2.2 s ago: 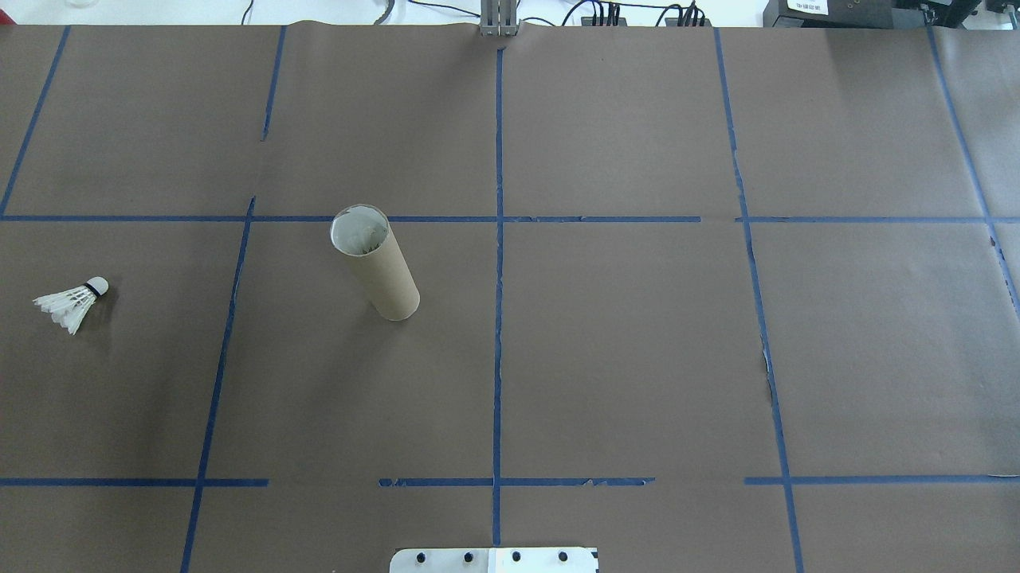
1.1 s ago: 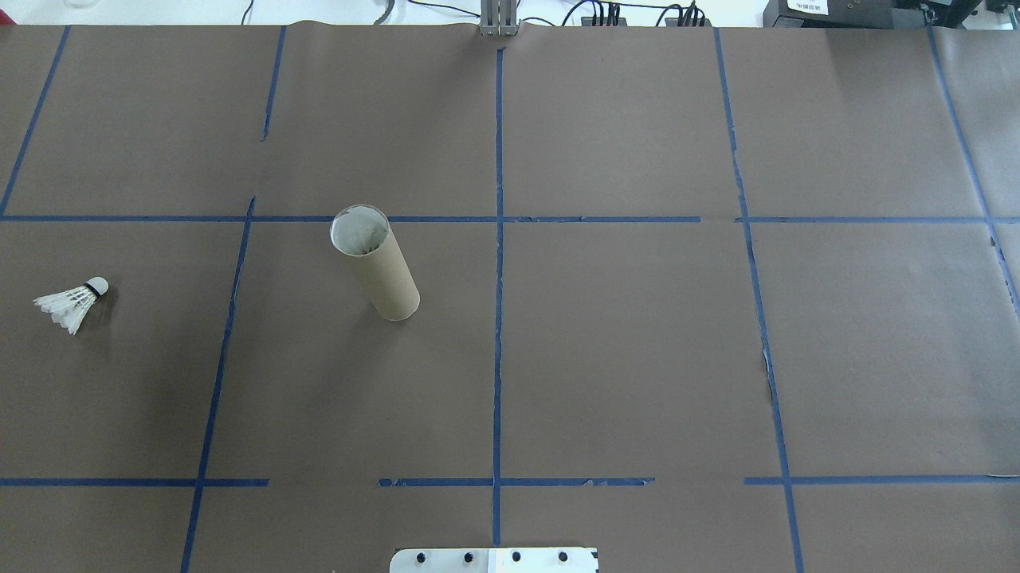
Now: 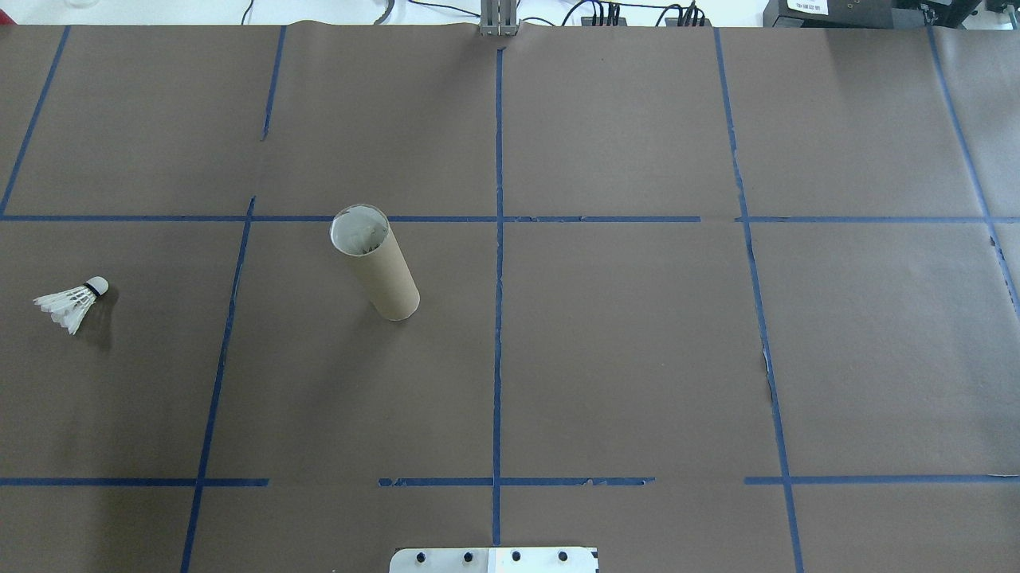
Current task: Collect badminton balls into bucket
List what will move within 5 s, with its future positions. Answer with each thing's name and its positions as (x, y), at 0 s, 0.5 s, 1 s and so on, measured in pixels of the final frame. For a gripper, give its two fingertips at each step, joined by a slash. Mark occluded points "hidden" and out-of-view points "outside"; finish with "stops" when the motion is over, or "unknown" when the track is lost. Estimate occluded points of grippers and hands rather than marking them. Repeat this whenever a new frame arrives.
white feather shuttlecock: (72, 304) (72, 304) (72, 304) (72, 304) (72, 304) (75, 302) (82, 310) (92, 319) (108, 277) (146, 217) (212, 192)
black robot gripper: outside outside (28, 284)/(1, 325) (52, 283)/(21, 324) (78, 272)/(46, 312) (83, 281)/(67, 302) (89, 298)/(84, 306) (98, 305)/(94, 313) (119, 260)/(114, 268) (168, 199)/(163, 208) (246, 176)/(239, 184)

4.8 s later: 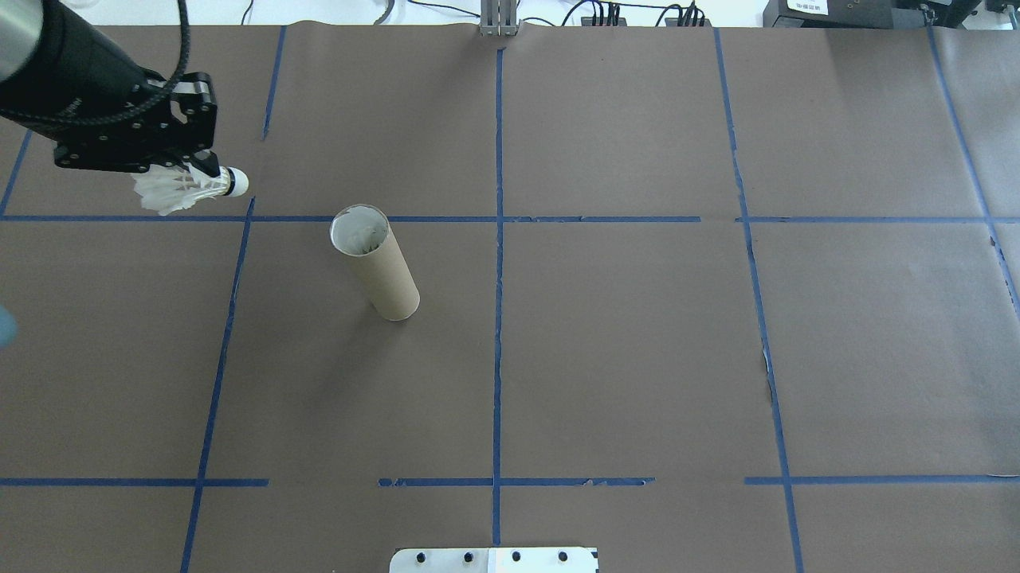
white feather shuttlecock: (185, 186) (270, 203) (285, 193) (303, 189) (331, 196) (348, 212) (358, 227) stops
black robot gripper: (217, 167)/(210, 177) (307, 193)/(298, 198) (319, 194)/(308, 196) (329, 194)/(318, 195) (352, 204)/(341, 204) (365, 218)/(354, 218) (379, 224)/(348, 216) (336, 190)/(293, 174) (200, 122)/(160, 106) (50, 87)/(17, 74) outside

